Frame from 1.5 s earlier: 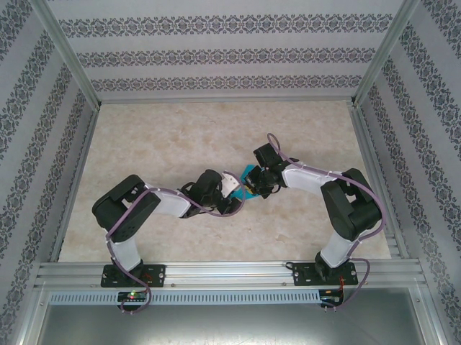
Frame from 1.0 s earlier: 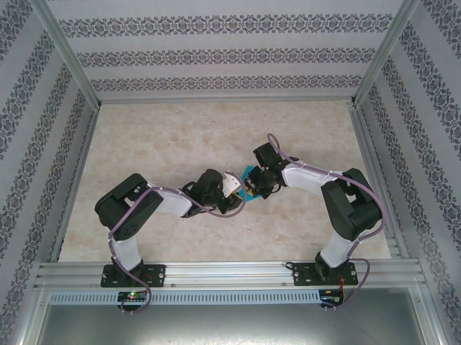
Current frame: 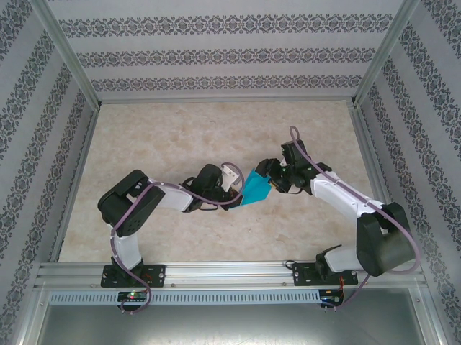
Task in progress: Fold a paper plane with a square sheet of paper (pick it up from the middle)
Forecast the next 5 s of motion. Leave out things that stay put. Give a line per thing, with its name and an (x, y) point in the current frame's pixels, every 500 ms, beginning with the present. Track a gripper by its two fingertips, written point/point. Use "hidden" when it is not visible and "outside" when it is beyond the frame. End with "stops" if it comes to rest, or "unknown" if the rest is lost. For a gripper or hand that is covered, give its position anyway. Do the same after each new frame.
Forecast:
robot's right gripper: (258, 172)/(268, 181) (252, 185)/(261, 191) (251, 186)/(260, 191) (254, 186)/(263, 191) (255, 188)/(263, 193) stops

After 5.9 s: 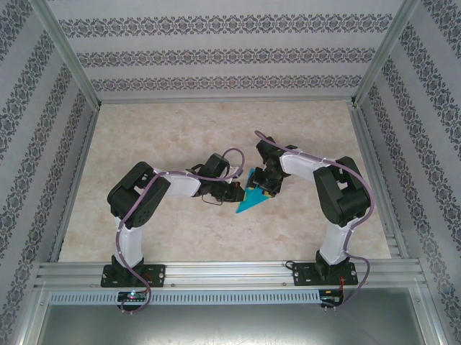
blue folded paper: (254, 190) (254, 190) (254, 190) (254, 190) (254, 190) (253, 190) (253, 190) (253, 190) (248, 191) (244, 192) (244, 192)
robot's left gripper: (244, 199)/(245, 199) (245, 198)/(246, 198) (245, 198)/(246, 198) (243, 200)/(244, 200) (243, 200)/(244, 200) (243, 200)/(243, 200) (243, 200)/(243, 200) (243, 200)/(243, 200) (239, 193)/(239, 193) (235, 199)/(235, 199) (237, 199)/(237, 199)
robot's right gripper: (252, 191)/(264, 196) (251, 191)/(264, 196) (251, 191)/(264, 197) (251, 191)/(264, 196) (250, 188)/(263, 194) (252, 180)/(254, 180) (247, 188)/(247, 188) (249, 191)/(249, 191) (241, 192)/(241, 192) stops

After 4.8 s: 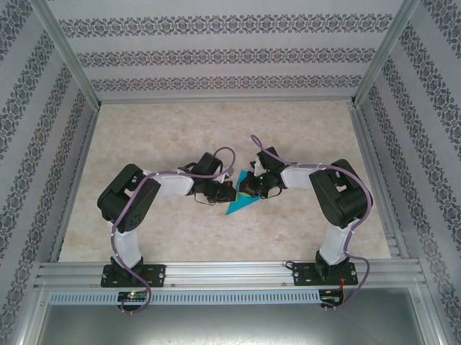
robot's right gripper: (239, 192)/(239, 192) (241, 191)/(241, 191) (241, 189)/(241, 189) (248, 185)/(248, 185) (259, 169)/(259, 169) (241, 193)/(241, 193) (245, 190)/(245, 190) (265, 171)/(265, 171) (244, 184)/(244, 184) (241, 191)/(241, 191) (241, 191)/(241, 191)

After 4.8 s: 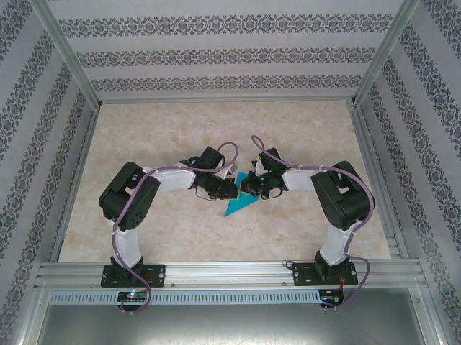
robot's left gripper: (238, 198)/(238, 198) (234, 205)/(234, 205) (234, 207)/(235, 207) (231, 213)/(231, 213) (230, 211)/(231, 211) (236, 205)/(236, 205) (230, 213)/(230, 213) (222, 221)/(223, 221) (229, 207)/(229, 207) stops
robot's right gripper: (241, 191)/(241, 191) (241, 191)/(241, 191) (241, 191)/(241, 191) (240, 191)/(240, 191) (240, 191)/(240, 191) (240, 191)/(240, 191) (240, 191)/(240, 191) (239, 192)/(239, 192) (239, 192)/(239, 192) (241, 191)/(241, 191) (233, 201)/(233, 201)

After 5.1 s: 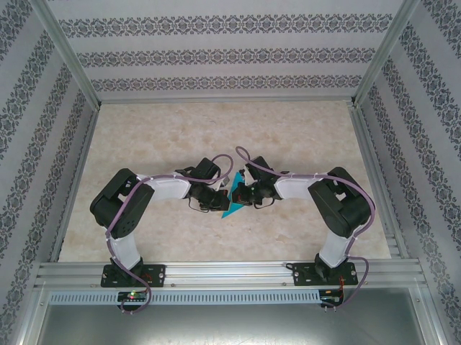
blue folded paper: (241, 193) (241, 193) (241, 193) (241, 193) (240, 193) (238, 194) (236, 182) (234, 164) (229, 160) (224, 160) (224, 163)
robot's left gripper: (228, 210)/(228, 210) (228, 210)/(229, 210) (228, 199)/(234, 198) (202, 172)/(224, 169) (188, 174)/(210, 168) (186, 178)/(206, 170) (192, 183)/(210, 173) (203, 182)/(214, 169) (215, 174)/(221, 159) (217, 174)/(222, 161) (218, 170)/(219, 168)
robot's right gripper: (233, 201)/(233, 201) (252, 177)/(252, 177) (255, 172)/(264, 177) (244, 182)/(254, 190) (239, 181)/(247, 188) (233, 178)/(238, 183) (234, 185)/(235, 186) (231, 158)/(231, 158) (222, 152)/(222, 152) (219, 153)/(219, 153) (218, 156)/(219, 158)

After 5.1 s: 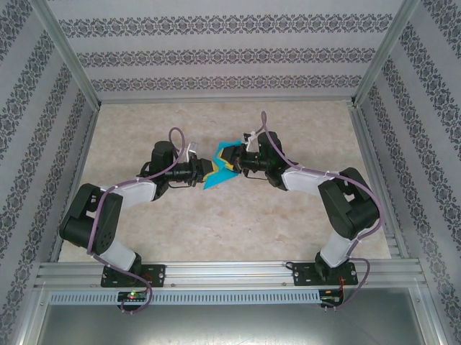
blue folded paper: (224, 164) (197, 160) (186, 170) (196, 175) (197, 176) (200, 177) (210, 181) (218, 184) stops
robot's left gripper: (218, 171)/(219, 169) (198, 166)/(198, 166) (181, 173)/(183, 174) (203, 176)/(217, 180) (170, 172)/(193, 163) (158, 179)/(179, 166) (165, 180)/(184, 167) (175, 186)/(193, 172) (193, 192)/(207, 180) (202, 195)/(212, 184) (203, 197)/(211, 189)
robot's right gripper: (218, 156)/(220, 160) (245, 150)/(257, 159) (254, 160)/(268, 169) (260, 166)/(274, 176) (221, 177)/(227, 179) (196, 185)/(201, 186) (218, 195)/(224, 195) (221, 186)/(227, 186) (224, 185)/(229, 186) stops

